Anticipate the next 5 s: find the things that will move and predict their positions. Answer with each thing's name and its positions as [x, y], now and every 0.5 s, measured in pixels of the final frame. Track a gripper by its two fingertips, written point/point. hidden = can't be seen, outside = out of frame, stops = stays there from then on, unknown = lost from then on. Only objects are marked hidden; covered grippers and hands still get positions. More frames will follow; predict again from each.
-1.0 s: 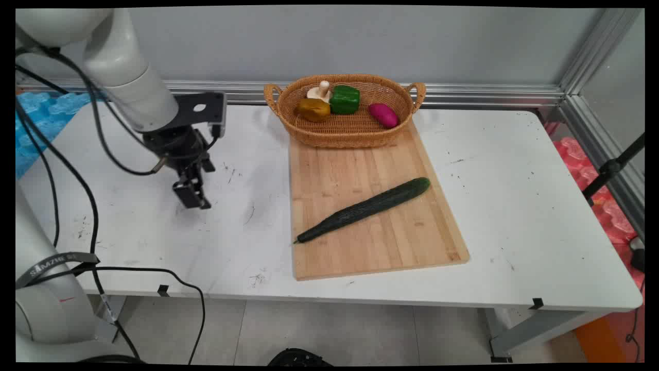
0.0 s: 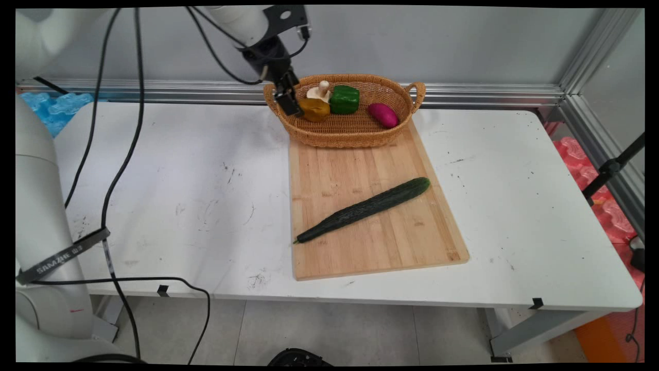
yellow-brown potato: [313, 108] [313, 108] [313, 108] [313, 108] [313, 108] [312, 108] [316, 106] [336, 113] [367, 127] [398, 141] [416, 172]
black robot gripper: [299, 115]/[295, 86] [306, 112]/[305, 84] [309, 113]/[309, 86] [311, 116]/[312, 89] [313, 118]/[315, 92] [316, 119]/[317, 97] [321, 117]/[320, 98] [342, 125]/[341, 105] [374, 138]/[373, 118] [406, 152]/[404, 131] [425, 183]/[423, 161]

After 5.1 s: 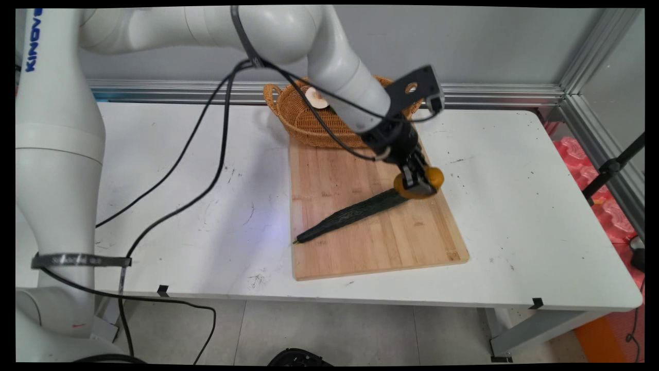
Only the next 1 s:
yellow-brown potato: [419, 182] [421, 205] [418, 215]
black robot gripper: [428, 194]/[426, 171] [429, 217]/[427, 193] [425, 228]/[423, 204]

